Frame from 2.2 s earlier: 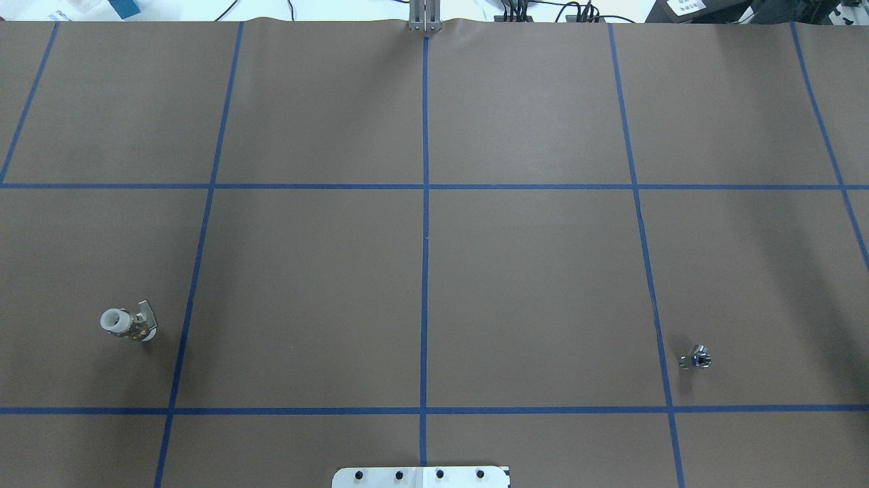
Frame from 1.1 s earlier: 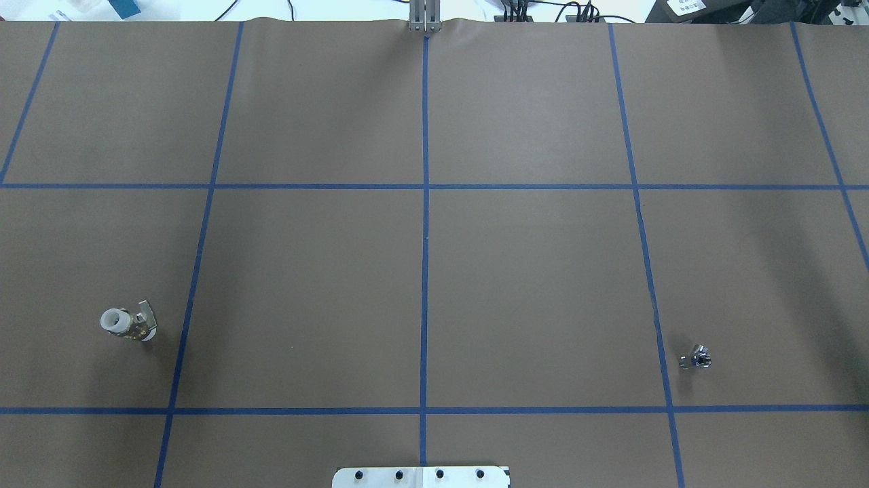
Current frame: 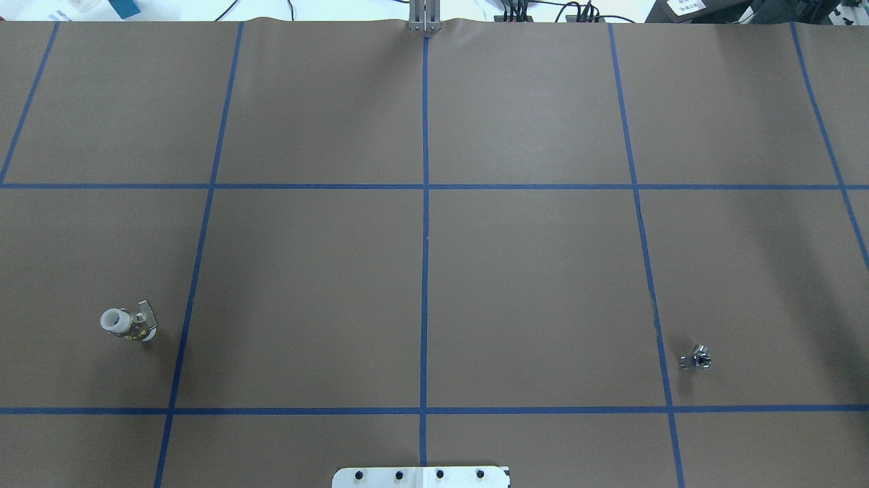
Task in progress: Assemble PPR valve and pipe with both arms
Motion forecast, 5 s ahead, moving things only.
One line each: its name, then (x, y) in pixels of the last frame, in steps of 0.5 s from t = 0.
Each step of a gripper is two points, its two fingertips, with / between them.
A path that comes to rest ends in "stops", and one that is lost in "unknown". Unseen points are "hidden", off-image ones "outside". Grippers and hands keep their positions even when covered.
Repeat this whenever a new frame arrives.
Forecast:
white and brass PPR valve: (130, 323) (130, 323) (130, 323) (130, 323) (130, 323) (130, 323) (130, 323) (130, 323) (147, 315) (174, 303) (284, 246)
robot's left gripper: outside outside (36, 276)/(95, 278) (67, 298)/(124, 303) (84, 305)/(139, 310) (91, 310)/(140, 314) (97, 313)/(135, 316) (97, 314)/(134, 317) (107, 319)/(130, 320) (158, 297)/(180, 297) (271, 239)/(294, 238)

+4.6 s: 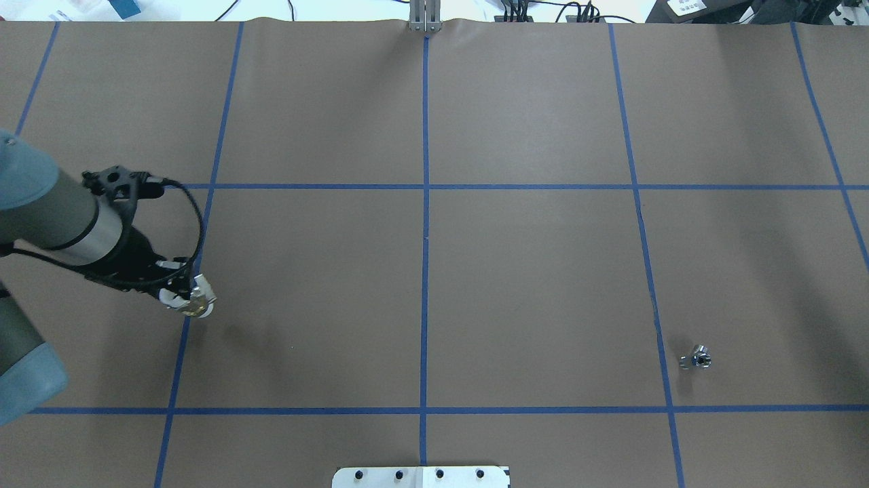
white and brass PPR valve: (187, 296) (312, 232) (407, 181) (430, 172) (431, 179) (430, 185) (428, 192) (427, 200) (425, 209) (426, 214) (428, 218)
robot's left gripper: (183, 284)/(205, 283) (299, 225)/(322, 224) (395, 175)/(416, 173) (416, 172)/(437, 170) (417, 178)/(437, 177) (416, 183)/(435, 182) (413, 186)/(433, 184) (408, 198)/(428, 196) (410, 205)/(430, 203) stops

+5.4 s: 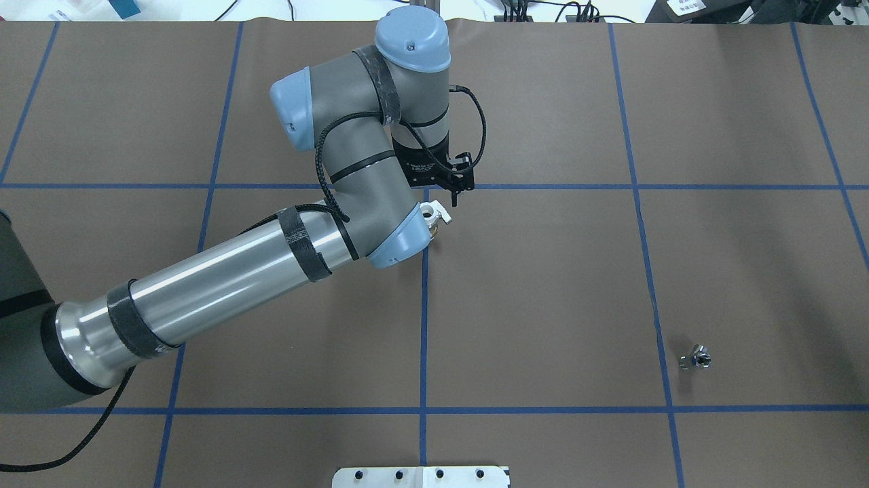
robot's left gripper: (399, 206)/(449, 203) (355, 214)/(413, 209) (265, 216)/(327, 210) (224, 199)/(286, 198) (215, 196)/(277, 196) stops
robot's right gripper: outside (857, 215)/outside (789, 228)/(841, 221) (747, 270)/(801, 276) (702, 324)/(759, 332) (690, 352)/(747, 357) (686, 362)/(738, 366) (689, 363)/(726, 366) (690, 365)/(719, 366) (685, 363)/(714, 364) (691, 362)/(711, 363)

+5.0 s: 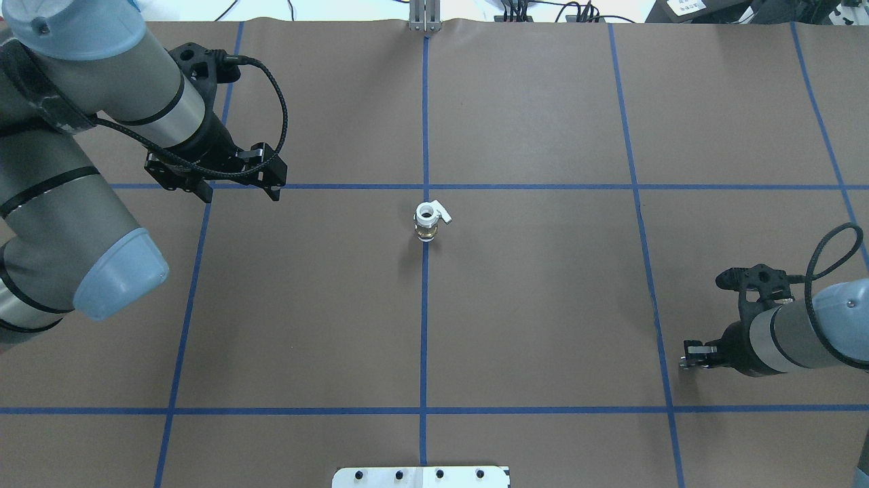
small chrome pipe fitting: (695, 358) (643, 312) (565, 259) (488, 223) (426, 194) (426, 196) (425, 198) (426, 199) stops
robot's left gripper: (213, 196)/(274, 195) (211, 194)/(273, 193) (178, 194)/(238, 200) (141, 178)/(200, 189) (135, 174)/(193, 185) stops
robot's right gripper: (691, 362)/(711, 363) (677, 334)/(692, 336) (553, 253)/(570, 256) (448, 203)/(464, 208) (416, 187)/(431, 193) (415, 189)/(430, 195) (418, 192)/(433, 198) (420, 194)/(435, 200) stops

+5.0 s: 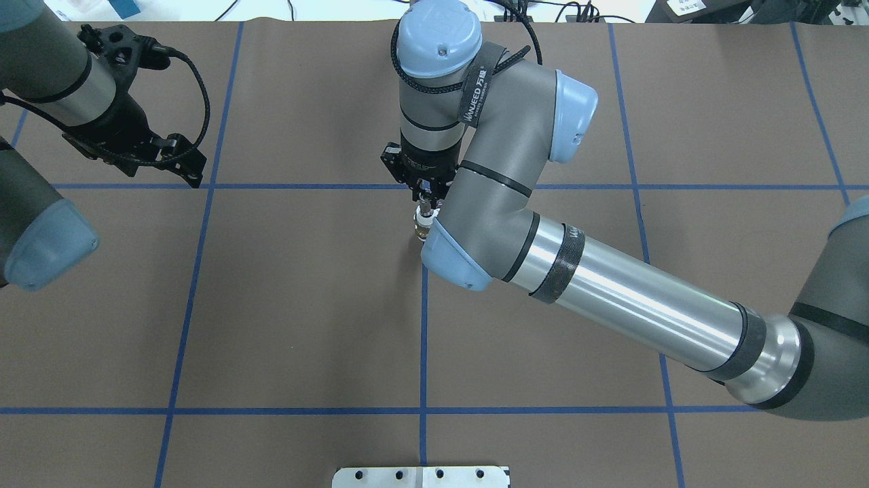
robot's left gripper: (137, 171)/(196, 182) (137, 170)/(196, 181) (138, 170)/(197, 181) (139, 171)/(199, 181) (139, 171)/(199, 181) (140, 172)/(200, 182) (140, 173)/(200, 182) (141, 173)/(201, 182) (128, 165)/(190, 174) (33, 156)/(97, 171) outside
robot's right gripper: (420, 199)/(435, 205) (421, 201)/(436, 206) (421, 201)/(436, 207) (425, 202)/(439, 208) (424, 202)/(439, 207) (423, 204)/(437, 209) (417, 201)/(443, 211) (405, 192)/(455, 211) (439, 191)/(492, 212) (556, 195)/(615, 209) (705, 209)/(768, 211)

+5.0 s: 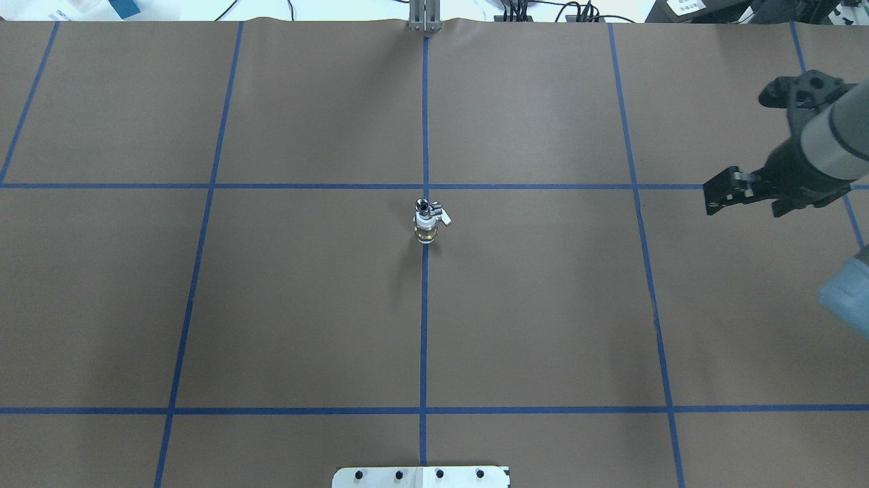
robot's right gripper: (709, 210)/(772, 211) (826, 208)/outside outside outside outside outside outside outside stops

